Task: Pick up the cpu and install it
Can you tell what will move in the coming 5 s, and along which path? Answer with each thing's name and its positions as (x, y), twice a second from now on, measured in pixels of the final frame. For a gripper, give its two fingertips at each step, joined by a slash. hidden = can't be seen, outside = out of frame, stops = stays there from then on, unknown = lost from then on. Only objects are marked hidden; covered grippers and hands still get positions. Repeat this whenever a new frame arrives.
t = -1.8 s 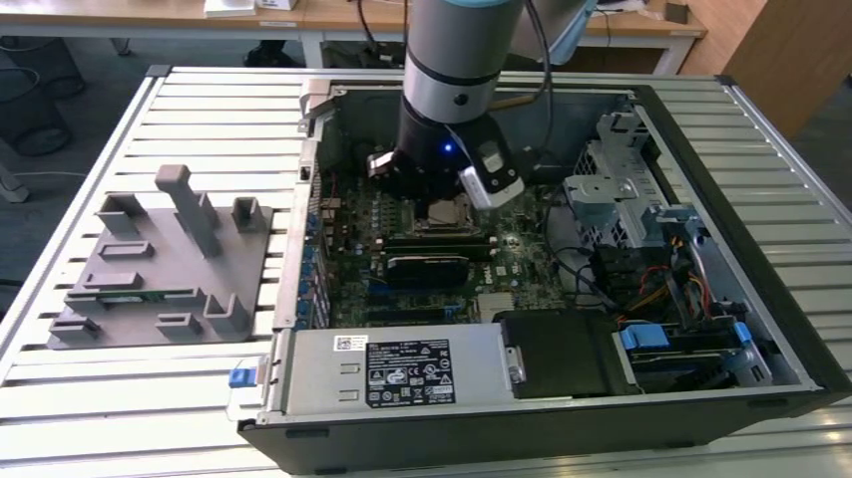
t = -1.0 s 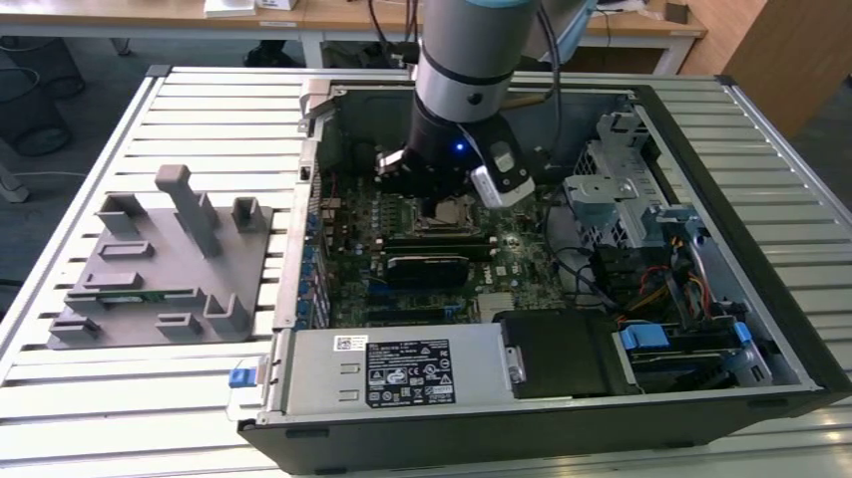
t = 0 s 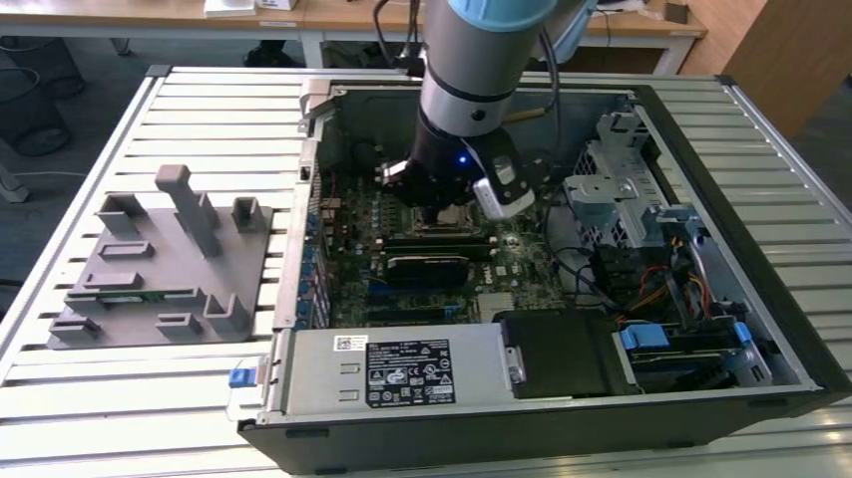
gripper: (428, 225)/(427, 225) (427, 227)/(426, 227) (424, 230)/(424, 230) (422, 233)/(422, 233) (422, 236)/(421, 236) stops

